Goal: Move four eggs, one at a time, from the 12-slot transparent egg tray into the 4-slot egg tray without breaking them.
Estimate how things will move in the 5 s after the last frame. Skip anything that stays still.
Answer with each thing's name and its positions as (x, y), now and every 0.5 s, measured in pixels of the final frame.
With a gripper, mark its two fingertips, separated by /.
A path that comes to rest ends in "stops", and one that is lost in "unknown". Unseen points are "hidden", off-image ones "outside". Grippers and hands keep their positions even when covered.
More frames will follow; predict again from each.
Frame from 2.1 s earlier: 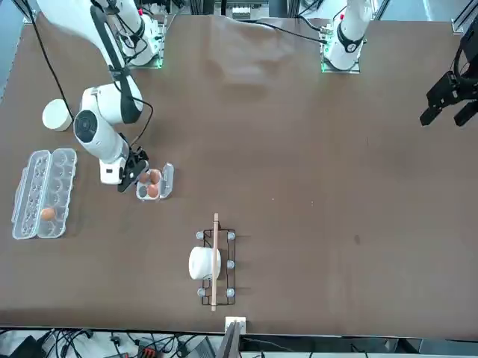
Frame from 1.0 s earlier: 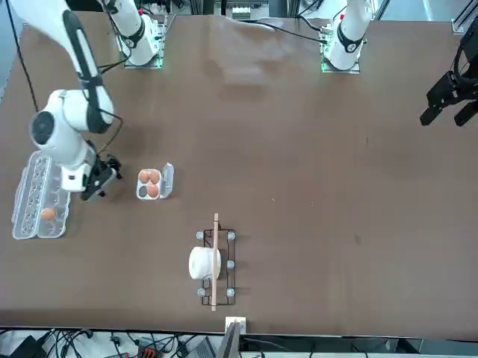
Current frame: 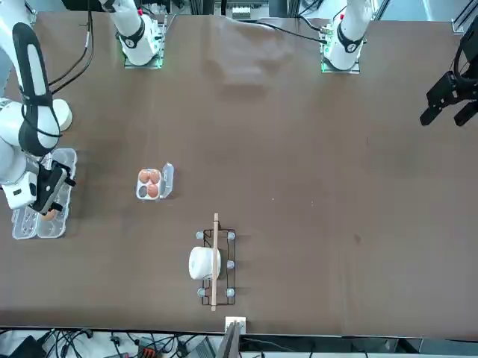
left gripper: (61, 209)/(72, 183) (57, 213)/(66, 187) (52, 217)/(61, 191) (48, 222)/(56, 195) (47, 224)/(54, 198) (47, 223)/(53, 198) (47, 222)/(53, 197) (49, 223)/(55, 200) (52, 225)/(56, 202) (50, 224)/(54, 203) (48, 223)/(52, 203)

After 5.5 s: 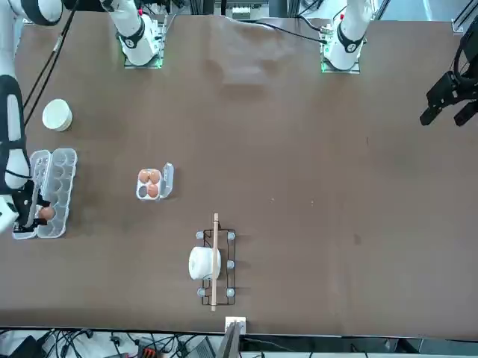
brown egg: (46, 213) (51, 203) hidden hidden (135, 191) (139, 190) stops
left gripper: (46, 222)/(49, 204) (51, 214)/(55, 194) (91, 203)/(100, 188) (136, 194)/(131, 180) (144, 199)/(140, 182) (146, 200)/(142, 182) (144, 201)/(141, 183) (145, 201)/(142, 183) (146, 201)/(143, 183) (141, 202)/(138, 184) (119, 203)/(117, 185)

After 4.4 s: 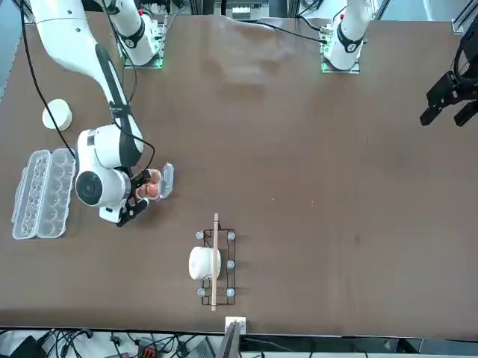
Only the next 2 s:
left gripper: (147, 201)/(143, 183) (123, 206)/(122, 186) (107, 195)/(105, 179) (73, 163)/(75, 147) (57, 147)/(60, 131)

